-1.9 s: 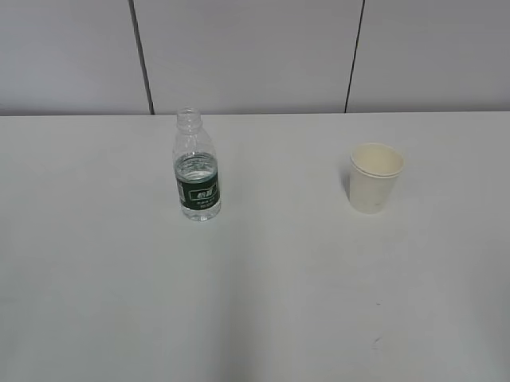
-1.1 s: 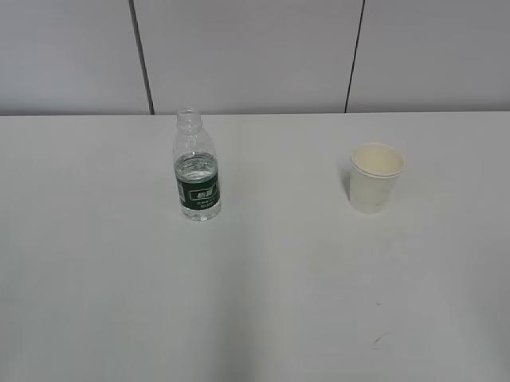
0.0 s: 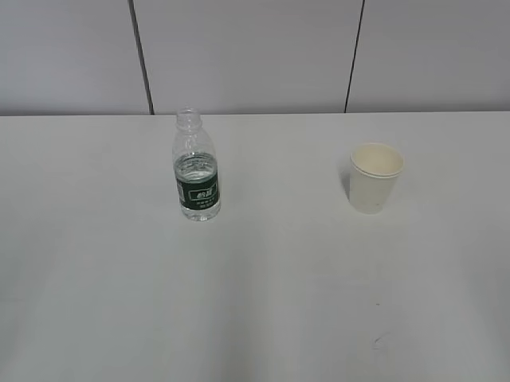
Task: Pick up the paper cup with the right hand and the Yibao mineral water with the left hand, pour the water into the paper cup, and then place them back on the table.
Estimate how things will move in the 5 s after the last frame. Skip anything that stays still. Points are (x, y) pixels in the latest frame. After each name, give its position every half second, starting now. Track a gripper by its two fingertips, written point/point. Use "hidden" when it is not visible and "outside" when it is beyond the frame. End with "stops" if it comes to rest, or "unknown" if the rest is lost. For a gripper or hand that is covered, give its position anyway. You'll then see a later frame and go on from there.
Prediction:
robot's left gripper: outside outside outside outside outside/(8, 150) (0, 153)/(23, 157) (0, 152)/(23, 156) (0, 153)/(23, 157) (1, 156)/(24, 160) (6, 164)/(29, 168) (7, 164)/(29, 168)
robot's right gripper: outside outside outside (445, 129)/(495, 115) (428, 122)/(473, 118) (404, 166)/(445, 162) (384, 190)/(422, 182) (372, 186)/(412, 177) (369, 178)/(398, 171) (384, 183)/(415, 178) (381, 184)/(412, 179)

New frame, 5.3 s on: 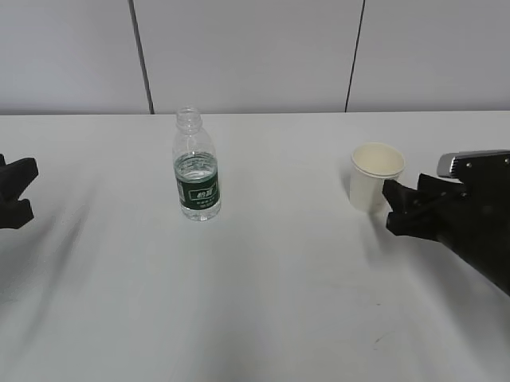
white paper cup: (375, 177) (375, 177) (375, 177) (375, 177) (371, 176) (367, 173) (364, 171) (361, 168) (361, 168) (355, 171) (343, 176)
robot's left gripper: (7, 164)/(29, 168) (7, 164)/(29, 168) (7, 164)/(29, 168) (6, 160)/(28, 163) (5, 156)/(28, 159) (10, 157)/(32, 162) (12, 158)/(34, 163) (22, 161)/(43, 168) (49, 181)/(68, 190) (68, 203)/(85, 210) (64, 194)/(101, 209)
robot's right gripper: (387, 188)/(418, 183) (386, 203)/(416, 199) (372, 195)/(412, 190) (362, 195)/(399, 190) (350, 189)/(386, 184) (348, 188)/(383, 183) (343, 183)/(378, 178) (343, 179)/(374, 175) (343, 179)/(374, 175) (344, 179)/(371, 175) (323, 192)/(346, 182)

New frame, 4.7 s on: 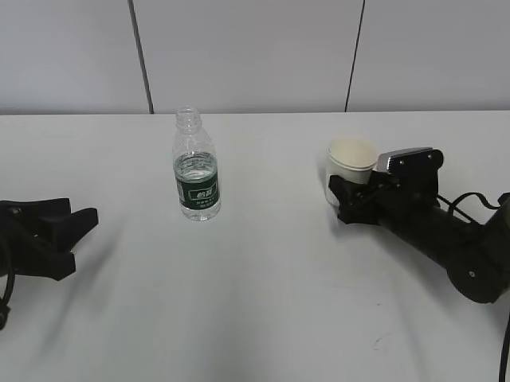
clear water bottle with green label: (196, 169) (196, 169) (196, 169) (196, 169) (192, 165) (190, 163) (184, 164) (169, 157) (155, 151) (144, 147) (134, 141)
white paper cup: (351, 173) (337, 178) (329, 181) (328, 181) (328, 181) (314, 188) (281, 196) (262, 199) (250, 197) (238, 195) (215, 200)
robot's left gripper: (71, 210)/(90, 218) (87, 182)/(124, 198) (157, 173)/(189, 192) (184, 164)/(215, 181) (195, 161)/(217, 173) (199, 163)/(214, 172) (193, 165)/(208, 176) (175, 155)/(189, 171) (155, 148)/(167, 167) (144, 144)/(154, 165) (131, 136)/(141, 158)
robot's right gripper: (335, 184)/(360, 178) (319, 194)/(343, 183) (316, 195)/(340, 184) (316, 195)/(339, 184) (316, 195)/(339, 184) (308, 202)/(330, 189) (269, 215)/(288, 196) (255, 215)/(272, 196) (246, 216)/(260, 196) (236, 210)/(248, 190) (213, 218)/(224, 196)

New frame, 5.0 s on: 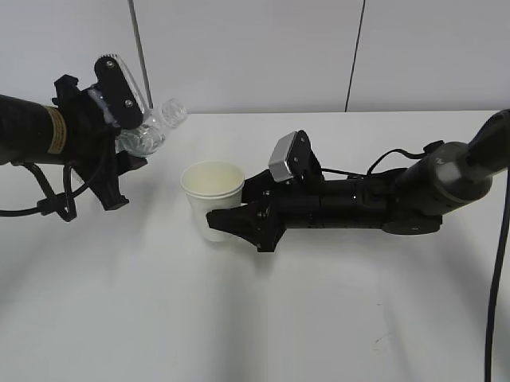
clear water bottle with green label: (133, 140) (133, 139) (132, 136) (130, 134) stops
robot's left gripper: (131, 136)/(140, 158) (135, 131)/(140, 155) (133, 130)/(135, 155) (131, 128)/(131, 152) (129, 126)/(128, 150) (128, 124)/(126, 148) (127, 123)/(126, 147) (127, 123)/(125, 147) (125, 121)/(122, 145) (125, 120)/(122, 144) (131, 121)/(128, 145)

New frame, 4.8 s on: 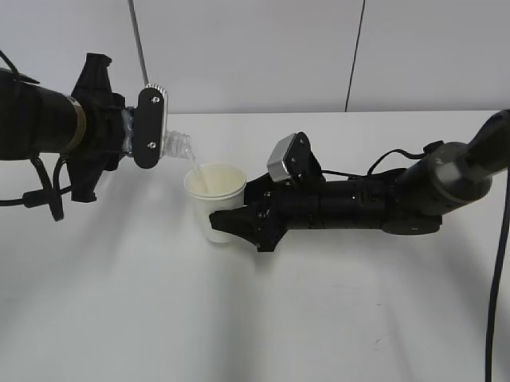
clear water bottle with green label: (126, 131) (130, 132) (131, 133) (132, 133) (132, 133) (131, 133) (131, 132) (135, 131) (137, 130) (135, 129) (117, 124)
white paper cup: (216, 202) (216, 203) (216, 203) (216, 204) (217, 205) (217, 205) (217, 205) (218, 205) (222, 194) (229, 179) (243, 161)
robot's left gripper: (125, 120)/(122, 144) (131, 120)/(128, 144) (129, 119)/(125, 143) (129, 119)/(125, 143) (130, 119)/(126, 143) (128, 118)/(124, 142) (128, 118)/(124, 141) (134, 118)/(132, 142) (136, 120)/(144, 143) (134, 124)/(150, 141) (113, 124)/(132, 136)
robot's right gripper: (216, 219)/(228, 197) (216, 219)/(228, 198) (216, 220)/(228, 198) (216, 220)/(229, 199) (216, 220)/(229, 199) (216, 221)/(229, 199) (216, 221)/(229, 199) (217, 221)/(229, 199) (217, 214)/(231, 194) (222, 191)/(239, 176) (234, 171)/(255, 160)

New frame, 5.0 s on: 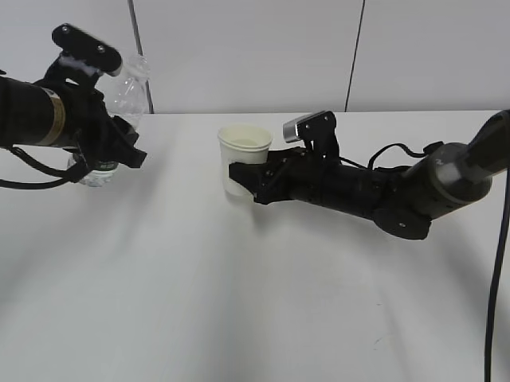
clear water bottle with green label: (116, 123) (111, 127) (139, 126) (153, 130) (155, 120) (159, 118) (164, 125) stops
white paper cup: (245, 160) (252, 149) (256, 145) (267, 136) (281, 130) (292, 126) (294, 128) (300, 129) (309, 129) (320, 137) (328, 139)
robot's left gripper: (112, 124)/(131, 136) (111, 130)/(128, 139) (142, 129)/(156, 137) (157, 132)/(171, 140) (167, 126)/(180, 132) (165, 117)/(178, 123) (174, 125)/(186, 131) stops
robot's right gripper: (235, 169)/(256, 159) (241, 161)/(263, 152) (245, 157)/(267, 147) (255, 148)/(278, 140) (276, 136)/(300, 132) (279, 135)/(303, 131) (280, 135)/(304, 130) (287, 138)/(312, 134) (298, 137)/(324, 134) (307, 146)/(332, 142) (316, 148)/(342, 144)

